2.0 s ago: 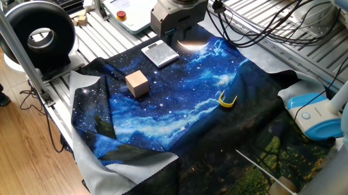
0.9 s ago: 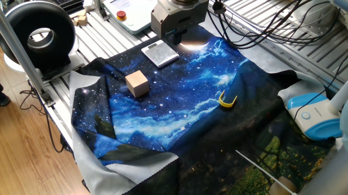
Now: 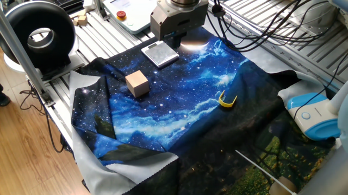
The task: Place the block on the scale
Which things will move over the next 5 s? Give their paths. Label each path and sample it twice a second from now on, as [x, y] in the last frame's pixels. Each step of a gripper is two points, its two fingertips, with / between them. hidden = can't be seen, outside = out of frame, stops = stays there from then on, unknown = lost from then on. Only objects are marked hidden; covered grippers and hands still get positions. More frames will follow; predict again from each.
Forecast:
gripper: [176, 46]/[177, 45] [174, 46]/[176, 46] [175, 46]/[177, 45] [177, 47]/[179, 47] [175, 49]/[177, 48] [170, 50]/[172, 50] [166, 52]/[168, 52] [169, 50]/[171, 50] [175, 50]/[177, 49] [170, 47]/[172, 46] [150, 44]/[152, 43]

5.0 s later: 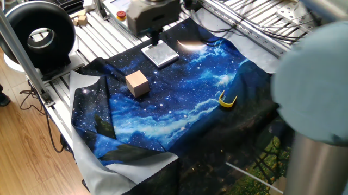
gripper: [154, 44]/[156, 43] [136, 46]/[138, 45] [123, 54]/[125, 54] [116, 64]/[118, 63] [124, 69]/[126, 68] [127, 74]/[138, 70] [125, 76]/[142, 69] [125, 77]/[142, 70] [123, 77]/[140, 71] [123, 78]/[145, 69] [124, 78]/[146, 69]

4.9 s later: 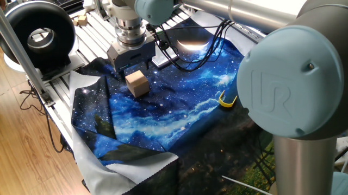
wooden block: [138, 84] [138, 84] [138, 84] [138, 84] [137, 84] [137, 84] [137, 83] [137, 79] [139, 71] [143, 64] [146, 60]
gripper: [124, 78]/[146, 69] [123, 81]/[146, 72] [125, 83]/[142, 76] [125, 83]/[142, 77] [128, 82]/[139, 79] [131, 81]/[137, 80] [135, 80]/[137, 79] [134, 76]/[136, 75] [135, 68]/[137, 67] [139, 61]/[141, 61] [144, 56]/[145, 55]

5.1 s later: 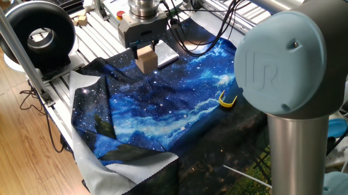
wooden block: [146, 60] [148, 57] [146, 57] [145, 58] [144, 57] [144, 56] [144, 55] [146, 48] [152, 38] [157, 37] [157, 40]
gripper: [144, 56]/[146, 55] [145, 54]/[147, 53] [143, 54]/[145, 53] [141, 54]/[143, 54] [141, 53]/[143, 53] [141, 53]/[143, 52] [141, 52]/[142, 52] [142, 47]/[143, 46] [149, 36]/[150, 36] [154, 34]/[156, 34] [154, 38]/[155, 37]

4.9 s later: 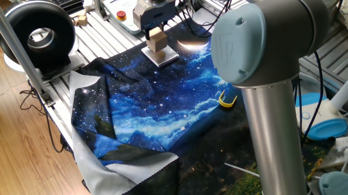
wooden block: [157, 40] [158, 42] [160, 44] stops
gripper: [154, 37]/[155, 37] [155, 40]/[157, 39] [157, 41]/[158, 41] [157, 42]/[159, 42] [157, 43]/[158, 42] [157, 43]/[159, 42] [158, 42]/[159, 42] [155, 43]/[160, 42] [155, 44]/[160, 42] [154, 45]/[163, 42] [151, 46]/[165, 42]

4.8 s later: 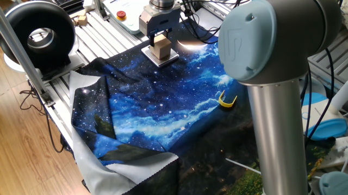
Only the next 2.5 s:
gripper: [154, 45]/[163, 42] [151, 46]/[164, 42] [152, 46]/[165, 41] [151, 46]/[168, 39] [150, 45]/[168, 38] [149, 42]/[167, 35]

